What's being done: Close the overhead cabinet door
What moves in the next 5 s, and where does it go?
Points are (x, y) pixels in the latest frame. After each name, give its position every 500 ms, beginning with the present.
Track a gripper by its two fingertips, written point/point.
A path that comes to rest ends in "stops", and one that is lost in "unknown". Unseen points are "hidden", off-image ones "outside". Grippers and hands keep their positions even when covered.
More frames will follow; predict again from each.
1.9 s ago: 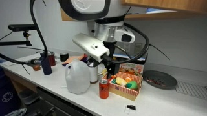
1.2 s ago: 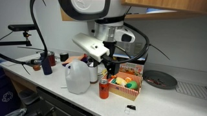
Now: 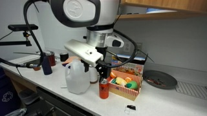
gripper: (101, 81)/(88, 72) (88, 87)/(71, 79) (81, 76)/(59, 70) (70, 70)/(44, 65) (72, 53)/(45, 52) (87, 26)/(62, 29) outside/(78, 6) (102, 1)/(77, 9) (102, 4)/(77, 11) (104, 3)/(79, 9) (98, 13)/(73, 16)

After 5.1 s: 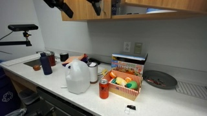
wooden cabinet door with metal handle: (168, 5) (168, 5) (168, 5) (168, 5) (170, 5) (169, 5) (169, 5) (173, 5) (185, 4) (193, 4) (197, 4)
gripper: (98, 13)/(73, 16) (102, 11)/(77, 16) outside outside outside outside (106, 5)/(82, 11) outside outside outside outside

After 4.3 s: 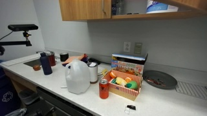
wooden cabinet door with metal handle: (191, 4) (196, 4) (200, 4) (204, 3) (202, 4) (199, 4) (201, 4) (204, 4) (206, 3) (204, 6) (204, 6)

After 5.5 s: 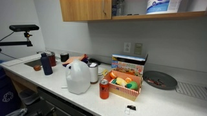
wooden cabinet door with metal handle: hidden hidden (158, 6) (157, 6) (156, 7) (155, 7) (154, 7) (154, 8) (154, 8) (155, 8) (157, 8)

